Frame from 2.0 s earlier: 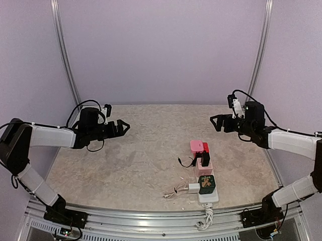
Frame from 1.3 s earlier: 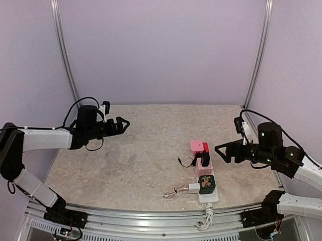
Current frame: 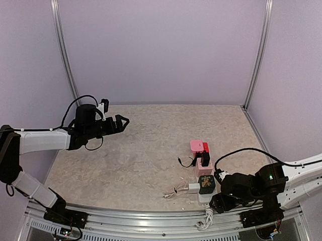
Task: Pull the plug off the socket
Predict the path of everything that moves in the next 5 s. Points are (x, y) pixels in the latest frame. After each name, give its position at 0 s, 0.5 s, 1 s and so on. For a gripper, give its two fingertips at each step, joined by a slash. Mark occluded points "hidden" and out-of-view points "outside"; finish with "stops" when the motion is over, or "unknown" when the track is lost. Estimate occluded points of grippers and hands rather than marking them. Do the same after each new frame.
white power strip: (205, 176) (205, 176) (205, 176) (205, 176) (205, 176) (204, 168) (202, 162) (197, 151) (192, 145) (190, 142) (190, 142)
black plug adapter with cable: (204, 159) (204, 159) (204, 159) (204, 158) (204, 158) (203, 150) (201, 144) (195, 134) (191, 129) (189, 126) (189, 126)
white charger with cable: (193, 188) (193, 188) (193, 188) (193, 188) (194, 188) (194, 180) (194, 172) (192, 161) (191, 155) (190, 151) (190, 151)
flat pink plug: (197, 146) (197, 146) (197, 146) (196, 146) (196, 146) (194, 139) (192, 134) (185, 126) (179, 122) (177, 119) (177, 119)
red cube socket: (202, 150) (202, 150) (202, 150) (202, 149) (202, 149) (200, 143) (197, 137) (189, 129) (183, 125) (180, 123) (180, 123)
pink cube socket: (204, 167) (204, 167) (204, 167) (204, 167) (204, 167) (203, 159) (201, 152) (195, 142) (191, 137) (189, 134) (189, 134)
dark green cube socket: (207, 184) (207, 184) (207, 184) (207, 184) (207, 184) (206, 175) (206, 167) (203, 156) (200, 149) (199, 145) (199, 145)
robot's left gripper: (114, 124)/(128, 121) (112, 124)/(126, 119) (111, 123)/(125, 118) (112, 125)/(126, 120) (112, 124)/(125, 119) (112, 125)/(125, 120) (112, 125)/(125, 120) (111, 125)/(124, 119) (108, 123)/(121, 118) stops
robot's right gripper: (210, 205)/(224, 198) (208, 204)/(223, 199) (210, 200)/(222, 197) (206, 202)/(222, 197) (203, 204)/(220, 199) (207, 186)/(221, 184) (207, 178)/(220, 176) (205, 161)/(217, 159) (201, 151)/(217, 146) (199, 157)/(215, 149) (197, 161)/(210, 154)

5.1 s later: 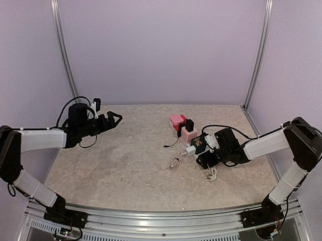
white power strip: (190, 142) (176, 146) (163, 154) (162, 155) stops
black plug adapter with cable: (189, 126) (173, 129) (159, 137) (157, 138) (157, 138) (157, 138) (157, 138) (157, 138) (157, 138) (157, 137) (155, 137)
white charger with cable: (190, 151) (177, 156) (165, 164) stops
flat pink plug: (177, 119) (160, 123) (144, 132) (143, 133) (143, 133) (143, 133) hidden hidden hidden hidden hidden
red cube socket: (180, 123) (164, 126) (148, 134) (147, 135) (147, 135) (147, 135) (147, 135) hidden hidden hidden (146, 135)
pink cube socket: (189, 134) (174, 137) (160, 146) (159, 147) stops
dark green cube socket: (199, 145) (185, 148) (173, 156) (172, 157) stops
robot's left gripper: (109, 123)/(121, 117) (108, 122)/(120, 117) (112, 123)/(126, 120) (116, 126)/(129, 123) (132, 121)/(144, 121) (145, 131)/(155, 134) (149, 134)/(157, 137) (153, 134)/(159, 137) (154, 135)/(160, 139) (154, 134)/(160, 137) (151, 134)/(157, 137)
robot's right gripper: (197, 161)/(209, 154) (186, 163)/(198, 155) (171, 174)/(185, 163) (171, 154)/(185, 141) (169, 144)/(180, 134) (164, 148)/(173, 138) (160, 148)/(168, 137) (155, 148)/(163, 137) (156, 146)/(163, 138) (156, 145)/(161, 138) (155, 143)/(160, 138)

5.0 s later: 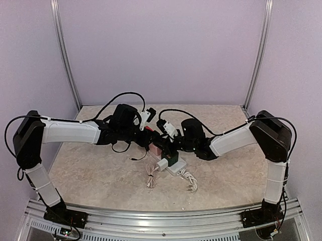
black plug adapter with cable: (155, 137) (154, 137) (154, 136) (153, 136) (153, 136) (153, 134) (153, 125) (142, 114) (109, 96) (97, 119) (103, 119)
robot's left gripper: (151, 134)/(157, 137) (151, 133)/(156, 136) (151, 133)/(156, 136) (149, 133)/(154, 135) (149, 133)/(154, 135) (149, 133)/(154, 135) (147, 118)/(152, 120) (138, 112)/(143, 113) (102, 94)/(109, 93) (93, 118)/(99, 116) (101, 119)/(106, 118)
robot's right gripper: (155, 143)/(160, 138) (154, 142)/(158, 137) (153, 142)/(158, 137) (152, 141)/(157, 136) (152, 141)/(156, 136) (152, 141)/(156, 136) (152, 142)/(156, 137) (150, 144)/(157, 136) (149, 146)/(158, 135) (152, 148)/(162, 136) (155, 147)/(164, 136)

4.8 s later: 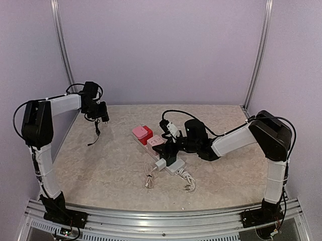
flat pink plug: (140, 132) (140, 132) (140, 132) (140, 132) (140, 132) (140, 132) (140, 132) (140, 132) (138, 132) (137, 132) (133, 133)
robot's left gripper: (100, 116)/(106, 114) (97, 118)/(104, 116) (95, 110)/(110, 105) (125, 130)/(141, 135) (140, 155)/(152, 164) (152, 160)/(161, 167) (158, 160)/(164, 165) (159, 161)/(163, 165) (159, 161)/(163, 165) (160, 161)/(164, 165) (156, 161)/(161, 164)
robot's right gripper: (153, 148)/(163, 136) (155, 148)/(164, 136) (157, 145)/(167, 135) (164, 144)/(175, 136) (168, 152)/(179, 145) (167, 155)/(177, 149) (165, 155)/(175, 149) (163, 157)/(173, 151) (163, 156)/(171, 151) stops

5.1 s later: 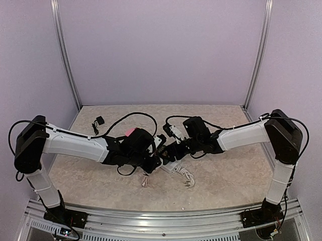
white power strip: (153, 153) (153, 153) (154, 151) (156, 149) (158, 148) (159, 147) (160, 146) (163, 147) (168, 151) stops
white charger with cable: (157, 163) (158, 164) (139, 151) (120, 138) (108, 123) (113, 113) (113, 117) (113, 120) hidden hidden hidden
flat pink plug: (131, 134) (131, 135) (134, 132) (137, 130) (140, 128) (141, 127) (143, 126) (146, 126) (150, 130) (151, 130) (153, 128)
red cube socket: hidden (136, 137) (139, 135) (142, 132) (144, 130) (145, 130) (147, 129) (150, 129) (155, 132) stops
pink cube socket: hidden hidden hidden hidden (157, 138) (157, 138) (159, 137) (162, 137) (167, 142) stops
dark green cube socket: (165, 155) (166, 155) (167, 152) (169, 150) (171, 148) (171, 147) (173, 146) (175, 147) (179, 152) stops
robot's left gripper: (156, 161)/(160, 164) (156, 162)/(161, 166) (153, 166)/(158, 169) (137, 161)/(142, 164) (105, 122)/(109, 121) (111, 114)/(114, 112) (111, 120)/(115, 118) (109, 117)/(121, 112) (128, 128)/(140, 125) (139, 136)/(150, 131) (147, 132)/(157, 126)
robot's right gripper: (161, 155)/(169, 150) (161, 155)/(169, 150) (161, 154)/(169, 149) (162, 152)/(170, 147) (167, 147)/(175, 143) (167, 146)/(176, 142) (169, 146)/(178, 142) (171, 146)/(179, 142) (175, 155)/(185, 150) (170, 138)/(183, 133) (170, 147)/(181, 142)

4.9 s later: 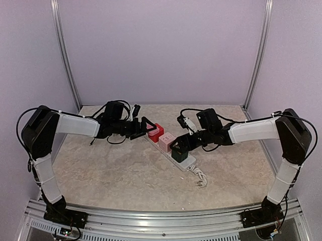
white power strip: (169, 151) (168, 151) (166, 153) (162, 157) (160, 157) (157, 157) (154, 157) (152, 157) (152, 157) (152, 162) (153, 168)
flat pink plug: (152, 129) (154, 126) (157, 125) (160, 127) (161, 127) (161, 127) (160, 127) (159, 128) (160, 128) (163, 135) (166, 143)
red cube socket: (156, 133) (156, 133) (157, 133) (161, 134) (161, 135) (161, 136) (160, 137) (159, 137) (161, 138) (164, 145) (167, 154)
pink cube socket: (167, 142) (167, 142) (164, 144) (160, 147) (158, 148) (155, 148) (152, 149) (150, 149) (151, 149) (150, 155) (150, 161)
dark green cube socket: (180, 153) (178, 154) (171, 158) (158, 164) (154, 163) (148, 163) (142, 162) (139, 161) (139, 161) (135, 164) (132, 169)
robot's left gripper: (146, 133)/(156, 127) (153, 123)/(162, 118) (147, 129)/(159, 123) (132, 135)/(142, 127) (139, 131)/(145, 125) (140, 130)/(148, 126) (146, 119)/(157, 119) (154, 123)/(164, 126) (159, 126)/(162, 127) (163, 134)/(166, 135) (168, 143)/(170, 146)
robot's right gripper: (170, 147)/(182, 142) (170, 149)/(180, 145) (165, 152)/(175, 148) (163, 151)/(171, 146) (173, 154)/(180, 152) (157, 168)/(163, 167) (160, 157)/(165, 155) (183, 140)/(190, 138) (186, 143)/(194, 140) (189, 147)/(196, 142) (185, 150)/(191, 149)

